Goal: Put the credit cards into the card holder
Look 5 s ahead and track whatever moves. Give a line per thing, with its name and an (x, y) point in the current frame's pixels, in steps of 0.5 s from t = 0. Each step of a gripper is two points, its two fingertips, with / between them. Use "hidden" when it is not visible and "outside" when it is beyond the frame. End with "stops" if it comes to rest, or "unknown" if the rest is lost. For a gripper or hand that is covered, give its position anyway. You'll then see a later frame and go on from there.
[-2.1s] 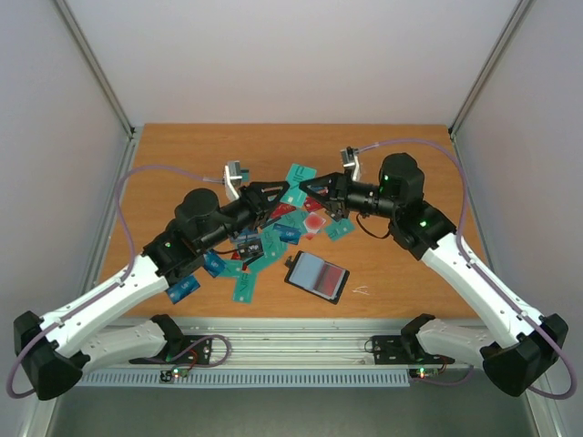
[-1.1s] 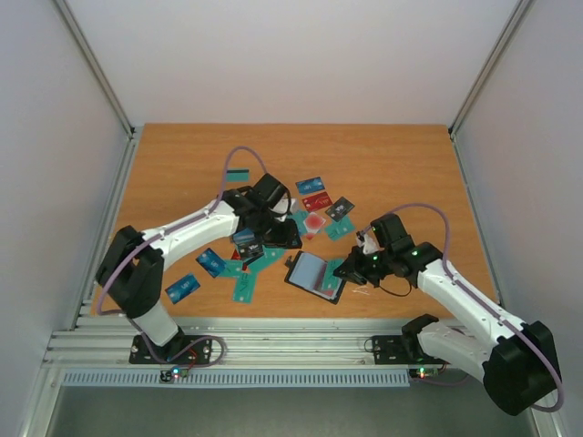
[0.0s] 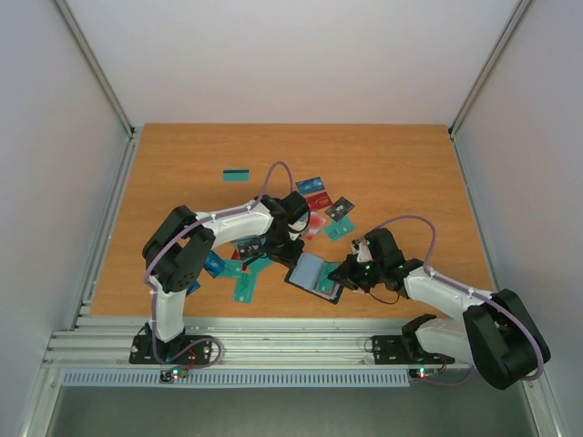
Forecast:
teal credit card: (328, 278) (323, 277) (322, 275) (320, 273) (318, 272) (316, 271) (314, 271) (313, 273) (312, 274) (308, 273) (304, 271)
robot's right gripper: (329, 278)/(329, 278) (325, 277)/(325, 277) (325, 276)/(325, 276) (323, 274)/(323, 274) (320, 272)/(320, 272) (318, 272)/(318, 272) (317, 273)/(317, 273) (314, 274)/(316, 274) (315, 276)/(326, 277) (306, 279)/(318, 279) (299, 279)/(311, 278)

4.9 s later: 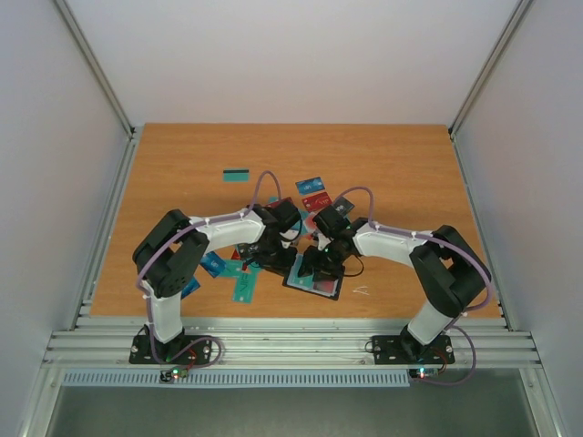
robot's left gripper: (287, 276)/(289, 277) (286, 281)/(288, 282) (284, 278)/(288, 279) (288, 274)/(295, 275) (291, 273)/(299, 273) (291, 274)/(299, 275) (291, 274)/(300, 275) (292, 276)/(302, 277) (293, 277)/(303, 278) (297, 276)/(307, 276) (302, 275)/(305, 275)
robot's right gripper: (299, 279)/(311, 278) (297, 279)/(308, 278) (302, 282)/(313, 279) (306, 281)/(315, 278) (309, 277)/(311, 276) stops

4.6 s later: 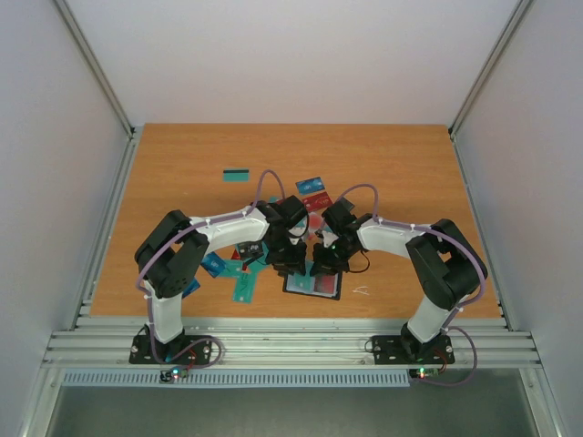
teal credit card: (302, 275) hidden hidden hidden (330, 287) stops
teal credit card: (244, 288) (244, 288) (244, 288) (244, 288) (244, 288) (244, 288) (244, 288) (244, 288) (247, 289) (257, 293) (265, 296)
robot's left gripper: (298, 275)/(306, 276) (306, 274)/(307, 274) (312, 269)/(313, 269) (323, 278)/(330, 280) (333, 283)/(352, 285) (270, 271)/(291, 273) (240, 277)/(265, 280) (237, 283)/(263, 285) (237, 286)/(258, 286) (249, 296)/(269, 299) (262, 307)/(282, 313)
robot's right gripper: (311, 275)/(311, 275) (311, 275)/(311, 275) (326, 262)/(326, 262) (350, 264)/(352, 264) (355, 263)/(359, 262) (339, 267)/(346, 267) (324, 268)/(332, 268) (324, 269)/(333, 268) (324, 269)/(333, 269) (327, 273)/(336, 273) (331, 278)/(340, 278)

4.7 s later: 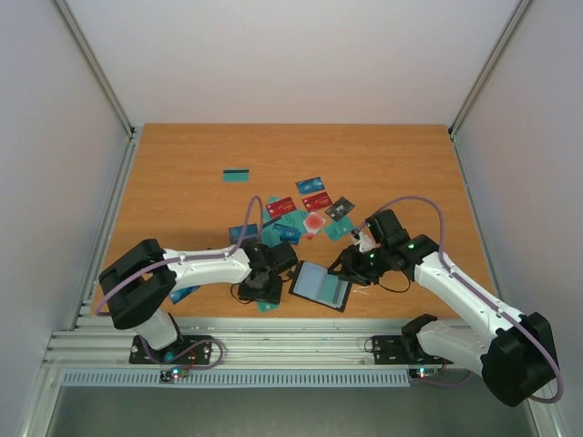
robot's left gripper: (256, 300)/(275, 304) (255, 307)/(279, 313) (250, 291)/(277, 291) (256, 294)/(281, 291) (256, 295)/(276, 293) (265, 307)/(284, 309) (265, 312)/(282, 314) (257, 298)/(285, 297) (258, 299)/(284, 299) (263, 291)/(290, 290) (262, 295)/(284, 295)
robot's right gripper: (329, 276)/(338, 275) (332, 280)/(341, 280) (332, 280)/(341, 280) (333, 281)/(342, 280) (333, 282)/(342, 281) (332, 296)/(341, 296) (327, 298)/(336, 298) (327, 292)/(337, 291) stops

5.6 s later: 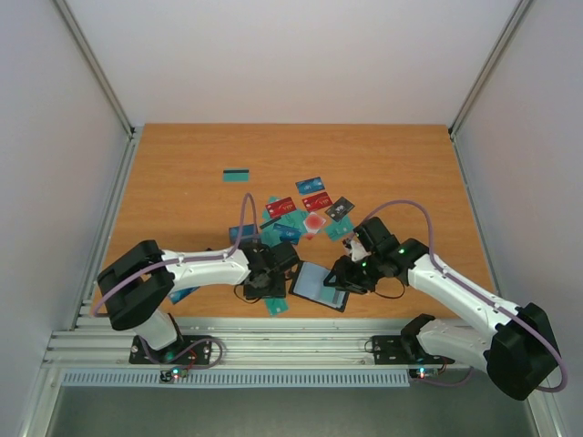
teal credit card: (274, 300) (278, 301) (279, 302) (279, 302) (279, 303) (280, 307) (280, 311) (281, 312) (280, 312) (280, 310) (280, 307)
robot's left gripper: (261, 298)/(280, 298) (268, 307)/(289, 312) (263, 297)/(284, 302) (274, 286)/(291, 291) (276, 290)/(288, 294) (274, 299)/(286, 304) (270, 294)/(283, 299) (258, 300)/(270, 304) (262, 299)/(273, 303) (262, 307)/(270, 310) (263, 309)/(271, 312)
robot's right gripper: (325, 288)/(335, 286) (325, 289)/(334, 288) (327, 291)/(337, 290) (332, 294)/(341, 292) (331, 293)/(341, 292) (330, 292)/(340, 291) (325, 306)/(335, 307) (301, 327)/(314, 326) (283, 323)/(296, 324) (281, 320)/(291, 322) (279, 318)/(282, 319)

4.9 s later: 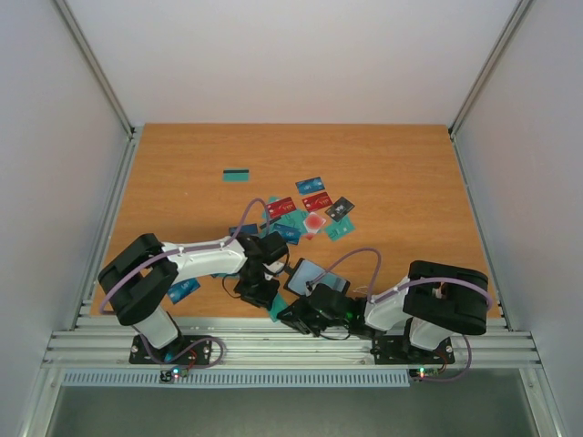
teal credit card: (280, 307) (280, 302) (278, 296) (278, 273) (280, 238) (283, 203) (281, 185) (289, 182) (307, 188) (320, 194) (323, 196)
robot's left gripper: (263, 309)/(271, 312) (266, 313)/(274, 315) (263, 301)/(274, 305) (240, 275)/(258, 273) (234, 248)/(251, 239) (258, 215)/(267, 202) (276, 186)/(278, 180) (281, 177)/(281, 177) (306, 188)/(306, 188) (321, 196)/(321, 196) (324, 198)/(324, 198)
robot's right gripper: (279, 318)/(282, 319) (282, 315)/(282, 315) (282, 310)/(282, 310) (278, 290)/(278, 290) (278, 246)/(278, 246) (288, 216)/(288, 216) (288, 197)/(288, 197) (297, 191)/(304, 198) (326, 193)/(328, 196) (327, 202)/(329, 203) (329, 206)/(329, 206)

